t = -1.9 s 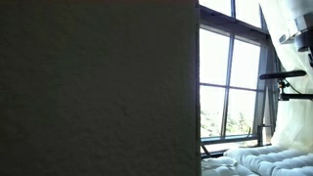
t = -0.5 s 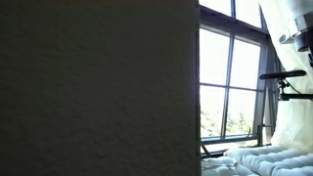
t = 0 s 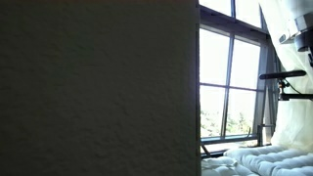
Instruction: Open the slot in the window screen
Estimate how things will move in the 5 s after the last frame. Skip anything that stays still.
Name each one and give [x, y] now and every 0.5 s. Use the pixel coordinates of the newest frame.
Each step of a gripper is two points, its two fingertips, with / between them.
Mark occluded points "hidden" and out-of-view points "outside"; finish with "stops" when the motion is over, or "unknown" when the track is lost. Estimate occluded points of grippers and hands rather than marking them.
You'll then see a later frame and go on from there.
gripper: outside outside outside outside outside outside outside outside [311, 68]/outside [275, 70]/[270, 68] [260, 79]/[250, 80]

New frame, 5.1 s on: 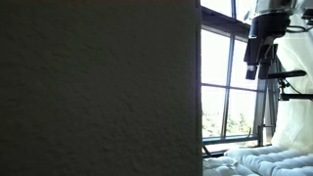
gripper: [260, 78]/[250, 79] [260, 78]/[249, 80] [245, 81]/[229, 82] [229, 81]/[212, 82] [219, 84]/[206, 80] [219, 86]/[207, 83] [220, 87]/[208, 84] [227, 93]/[216, 91] [234, 100]/[224, 100] [238, 101]/[231, 101] [246, 98]/[243, 95]

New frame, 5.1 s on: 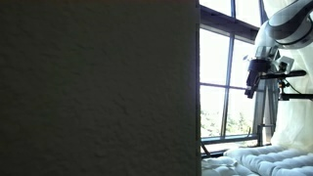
gripper: [249, 98]/[247, 95] [253, 99]/[252, 97] [253, 99]/[252, 97] [253, 99]/[252, 97] [253, 99]/[252, 97] [253, 100]/[252, 97] [248, 98]/[250, 97] [245, 97]/[248, 97] [242, 97]/[245, 97] [239, 97]/[242, 98] [230, 89]/[230, 91]

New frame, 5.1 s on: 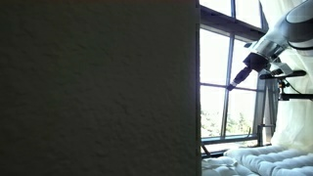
gripper: [229, 88]/[229, 90] [227, 86]/[226, 87] [228, 86]/[226, 88] [229, 86]/[227, 89] [231, 81]/[230, 83] [233, 82]/[232, 83] [233, 82]/[232, 84] [232, 87]/[231, 88] [216, 81]/[217, 74] [211, 86]/[209, 80] [214, 89]/[210, 84]

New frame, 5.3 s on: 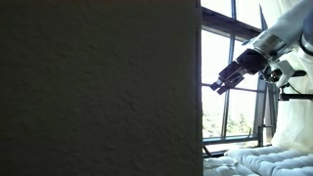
gripper: [218, 92]/[212, 89] [223, 97]/[215, 95] [225, 103]/[214, 101] [226, 104]/[214, 102] [225, 103]/[212, 101] [225, 105]/[213, 102] [229, 109]/[216, 106] [231, 112]/[217, 109] [230, 118]/[216, 114] [230, 123]/[214, 119] [230, 124]/[214, 121]

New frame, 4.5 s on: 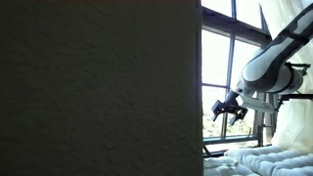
gripper: [230, 123]/[214, 119] [230, 124]/[214, 121] [230, 124]/[214, 121] [230, 125]/[214, 122] [230, 130]/[215, 128] [230, 131]/[216, 130] [229, 134]/[214, 132] [229, 135]/[214, 132] [230, 137]/[215, 134] [231, 137]/[217, 135] [232, 138]/[218, 135]

